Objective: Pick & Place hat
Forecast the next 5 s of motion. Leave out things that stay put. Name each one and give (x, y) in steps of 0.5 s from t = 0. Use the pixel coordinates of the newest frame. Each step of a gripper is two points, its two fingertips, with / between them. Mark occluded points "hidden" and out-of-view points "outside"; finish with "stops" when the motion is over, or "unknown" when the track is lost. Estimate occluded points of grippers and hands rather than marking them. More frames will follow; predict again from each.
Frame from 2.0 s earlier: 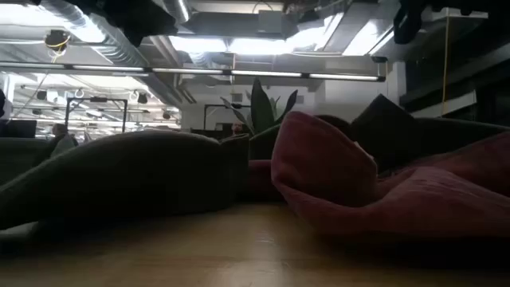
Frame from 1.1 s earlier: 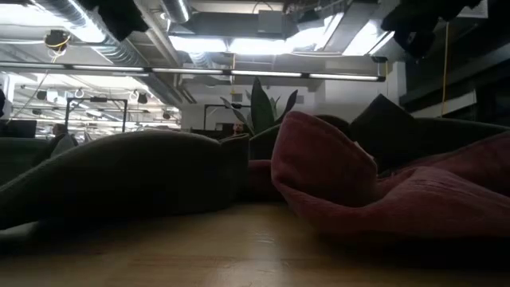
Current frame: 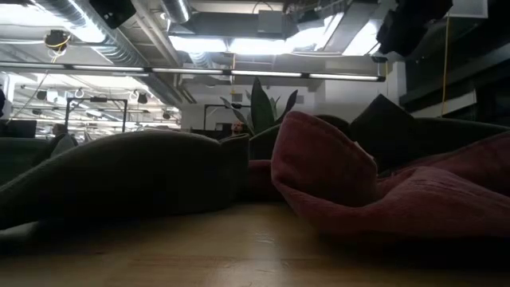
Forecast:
dark baseball cap: (422, 140) (422, 140) (422, 140) (422, 141) (422, 142) (415, 137) (404, 121) (401, 100) (368, 84) (375, 88) (371, 96)
robot's left gripper: (130, 13)/outside (130, 13)/outside (130, 13)/(122, 0) (140, 31)/(134, 21) stops
robot's right gripper: (386, 45)/(381, 53) (379, 91)/(369, 98) (391, 127)/(378, 130) (394, 137)/(380, 140) (390, 139)/(389, 140) (384, 106)/(384, 106) (380, 75)/(380, 75) (365, 49)/(365, 49) (360, 37)/(360, 37) (366, 47)/(366, 47) (375, 56)/(375, 56)

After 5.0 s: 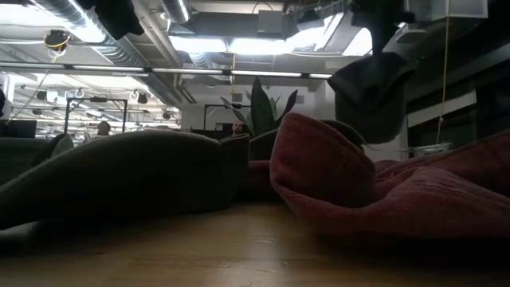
dark baseball cap: (371, 96) (390, 115) (405, 131) (390, 129) (372, 126) (381, 130) (383, 135) (370, 141) (372, 142) stops
robot's right gripper: (375, 56)/(375, 56) (375, 74)/(375, 74) (398, 100)/(398, 100) (383, 93)/(383, 93) (370, 91)/(370, 91) (369, 95)/(369, 95) (369, 106)/(369, 106) (360, 120)/(360, 120) (364, 120)/(364, 120) (363, 120)/(365, 118) (361, 118)/(364, 114)

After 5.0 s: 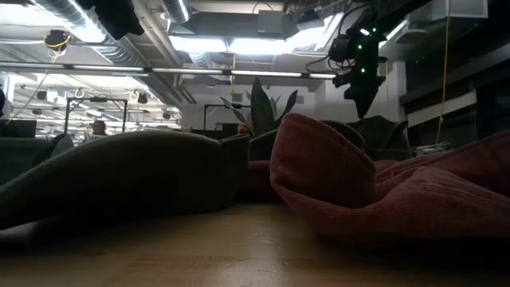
robot's left gripper: (141, 33)/(135, 23) (141, 33)/(135, 23) (141, 33)/(135, 23) (141, 33)/(135, 23) (141, 33)/(135, 23) (141, 33)/(134, 22) (149, 27)/(143, 18) (171, 12)/(167, 1) (210, 34)/(209, 23) (235, 109)/(236, 104) (236, 136)/(241, 134)
robot's right gripper: (361, 117)/(364, 113) (361, 97)/(365, 94) (334, 49)/(335, 58) (346, 73)/(345, 83) (304, 110)/(304, 116) (305, 124)/(304, 129) (318, 124)/(317, 128) (326, 117)/(323, 121) (346, 96)/(341, 99) (349, 79)/(344, 83) (351, 77)/(345, 80)

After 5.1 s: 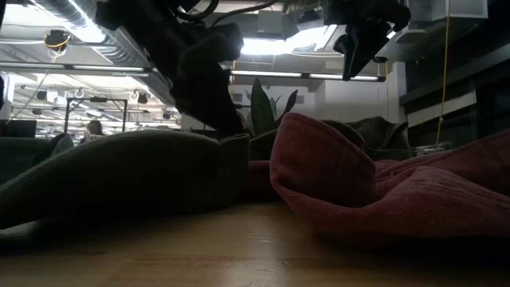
dark baseball cap: (307, 147) (307, 147) (307, 145) (307, 141) (267, 127) (269, 98) (276, 89) (279, 83) (280, 78) (279, 77) (285, 82)
robot's left gripper: (237, 135)/(242, 133) (272, 119)/(274, 122) (289, 136)/(292, 140) (295, 124)/(295, 124) (258, 116)/(257, 117) (234, 87)/(233, 88) (237, 76)/(236, 76) (241, 71)/(240, 71) (240, 70)/(240, 70) (239, 68)/(238, 68) (251, 65)/(246, 67)
robot's right gripper: (351, 77)/(345, 80) (351, 77)/(345, 80) (352, 77)/(346, 80) (352, 77)/(346, 80) (343, 74)/(339, 78) (314, 26)/(312, 31) outside/(294, 3) (288, 31)/(287, 31) (291, 40)/(290, 41) (287, 51)/(285, 52) (288, 52)/(288, 53)

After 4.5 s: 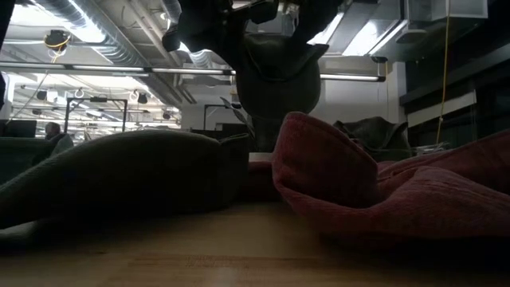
dark baseball cap: (279, 77) (285, 82) (292, 87) (305, 85) (327, 74) (349, 62) (360, 78) (372, 93) (374, 106) (376, 117) (381, 123)
robot's left gripper: (239, 68)/(238, 68) (251, 65)/(246, 67) (282, 43)/(269, 56) (259, 56)/(252, 60) (215, 8)/(209, 1) outside outside outside stops
robot's right gripper: (287, 51)/(285, 52) (288, 52)/(288, 53) (288, 52)/(288, 52) (299, 51)/(299, 51) (327, 23)/(327, 23) (350, 31)/(350, 31) (365, 45)/(365, 45) (372, 63)/(372, 63) (370, 76)/(370, 76) (372, 89)/(372, 89) (379, 98)/(379, 98)

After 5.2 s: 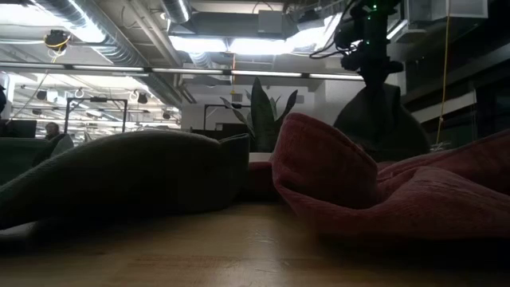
dark baseball cap: (381, 124) (386, 129) (394, 131) (390, 134) (387, 135) (382, 132) (376, 131) (379, 133) (384, 135) (399, 138) (410, 141)
robot's right gripper: (372, 98)/(373, 98) (388, 101)/(389, 100) (390, 101)/(394, 99) (377, 104)/(380, 103) (369, 109)/(370, 109) (371, 96)/(371, 96) (376, 101)/(376, 101) (375, 103)/(378, 102) (375, 86)/(378, 84) (390, 106)/(390, 106) (384, 90)/(385, 90)

